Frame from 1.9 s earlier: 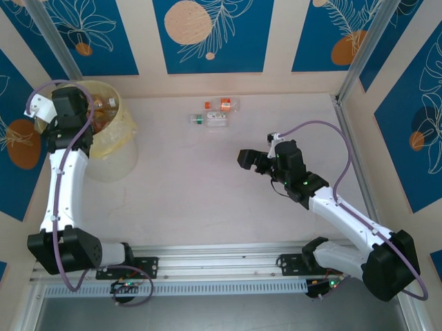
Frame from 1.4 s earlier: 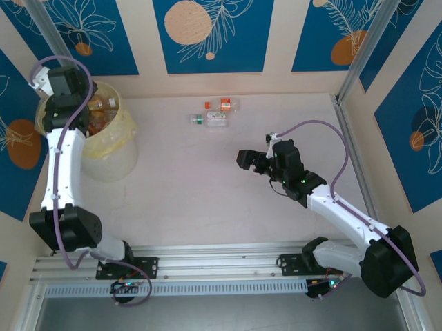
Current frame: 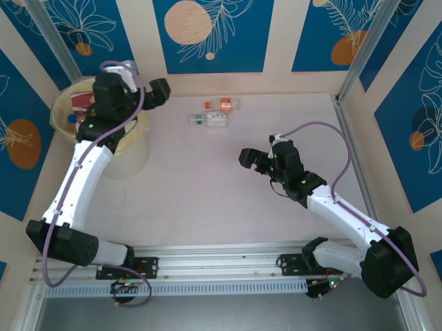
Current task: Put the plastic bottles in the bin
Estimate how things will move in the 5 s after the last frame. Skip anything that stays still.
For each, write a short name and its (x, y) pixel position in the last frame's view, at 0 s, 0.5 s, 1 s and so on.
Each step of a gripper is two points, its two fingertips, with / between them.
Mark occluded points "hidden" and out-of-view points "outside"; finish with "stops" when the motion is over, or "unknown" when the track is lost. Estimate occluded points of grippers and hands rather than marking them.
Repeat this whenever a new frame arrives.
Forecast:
clear bottle with green label: (211, 119) (211, 119) (211, 119) (211, 119) (211, 119) (214, 120) (218, 128) stops
robot's left gripper: (139, 90)/(163, 83) (187, 104)/(209, 107) (200, 107)/(218, 118) (200, 106)/(214, 119) (202, 99)/(216, 109) (205, 122)/(217, 129) (207, 126)/(218, 136) (218, 117)/(237, 126) (211, 119)/(231, 124) (214, 126)/(228, 130) (218, 127)/(228, 130)
robot's right gripper: (244, 153)/(265, 158) (248, 154)/(269, 161) (257, 152)/(277, 161) (262, 155)/(282, 165) (263, 155)/(283, 166) (264, 157)/(284, 168) (264, 158)/(284, 169) (264, 158)/(284, 170) (266, 159)/(286, 170) (267, 159)/(286, 170) (270, 160)/(289, 172)

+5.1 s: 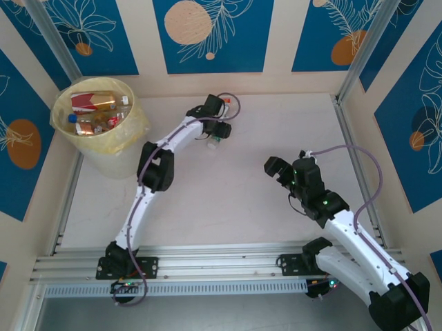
clear bottle with green label: (220, 129) (216, 127) (207, 117) (173, 106) (134, 93) (105, 86) (101, 99) (98, 112) hidden hidden hidden
robot's left gripper: (217, 130)/(227, 133) (212, 127)/(222, 130) (205, 116)/(216, 119) (180, 102)/(193, 107) (138, 95)/(154, 98) (93, 91)/(110, 87) (99, 97)/(113, 91) (98, 97)/(125, 87) (99, 96)/(123, 85) (96, 102)/(120, 89) (119, 92)/(141, 83)
robot's right gripper: (271, 161)/(291, 173) (271, 162)/(291, 174) (262, 157)/(280, 164) (250, 156)/(268, 158) (238, 152)/(256, 153) (235, 152)/(253, 153) (236, 153)/(255, 154) (238, 153)/(257, 155) (239, 153)/(259, 155) (241, 153)/(261, 155) (245, 152)/(265, 155)

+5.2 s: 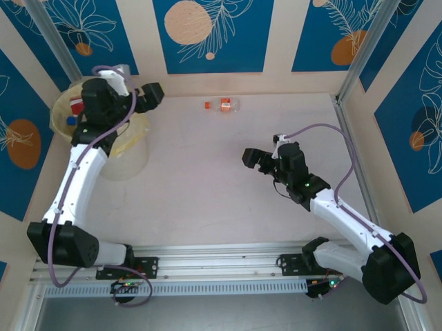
clear bottle with orange cap: (223, 105) (223, 105) (223, 105) (223, 105) (223, 104) (224, 102) (228, 102) (233, 107) stops
robot's left gripper: (140, 91)/(161, 86) (188, 110)/(205, 114) (199, 133)/(215, 139) (188, 134)/(208, 142) (184, 133)/(204, 140) (181, 134)/(202, 140) (198, 131)/(219, 136) (208, 125)/(229, 130) (220, 105)/(240, 110) (213, 113)/(231, 115) (221, 116)/(229, 116)
robot's right gripper: (247, 152)/(268, 156) (244, 139)/(265, 148) (240, 116)/(257, 130) (237, 99)/(246, 118) (228, 94)/(232, 114) (228, 93)/(230, 108) (237, 102)/(247, 119) (261, 118)/(275, 134) (263, 118)/(280, 133) (273, 123)/(288, 138) (273, 123)/(289, 138)

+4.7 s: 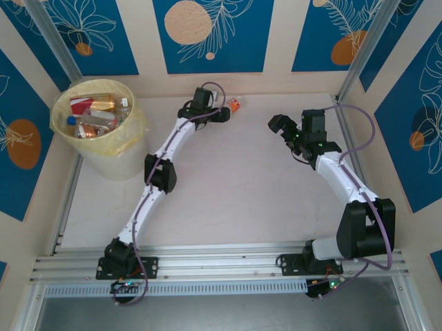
clear bottle with orange cap: (232, 107) (236, 107) (237, 105) (237, 106) (239, 111) (230, 105) (216, 95) (182, 87) (119, 92) (120, 109) (120, 110)
robot's left gripper: (213, 114)/(229, 114) (222, 117)/(229, 117) (225, 118)/(232, 117) (227, 118)/(231, 117) (227, 122)/(231, 122) (235, 117)/(239, 118) (220, 126)/(224, 126) (184, 109)/(189, 110) (109, 116)/(116, 115) (94, 119)/(125, 111) (140, 114)/(165, 114)
robot's right gripper: (273, 123)/(289, 138) (273, 123)/(289, 139) (273, 125)/(289, 140) (275, 125)/(291, 141) (277, 124)/(293, 140) (281, 132)/(297, 148) (276, 130)/(289, 145) (274, 129)/(287, 142) (268, 131)/(281, 144) (268, 133)/(282, 145) (273, 133)/(289, 146)

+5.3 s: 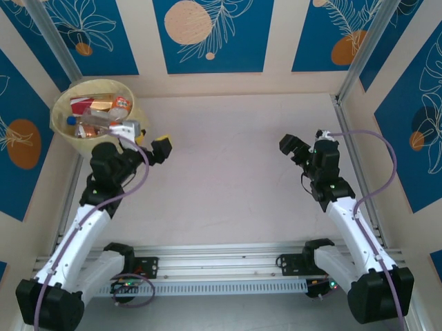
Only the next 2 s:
clear bottle with green label: (101, 118) (101, 118) (101, 114) (100, 109) (99, 108)
clear bottle with orange cap: (119, 110) (120, 110) (120, 106) (119, 101) (118, 101)
robot's left gripper: (145, 131)/(168, 135) (115, 162)/(141, 157) (127, 167)/(152, 166) (129, 162)/(153, 162) (128, 162)/(152, 162)
robot's right gripper: (287, 138)/(306, 150) (301, 154)/(323, 165) (295, 156)/(317, 164) (290, 153)/(312, 159) (284, 158)/(306, 160)

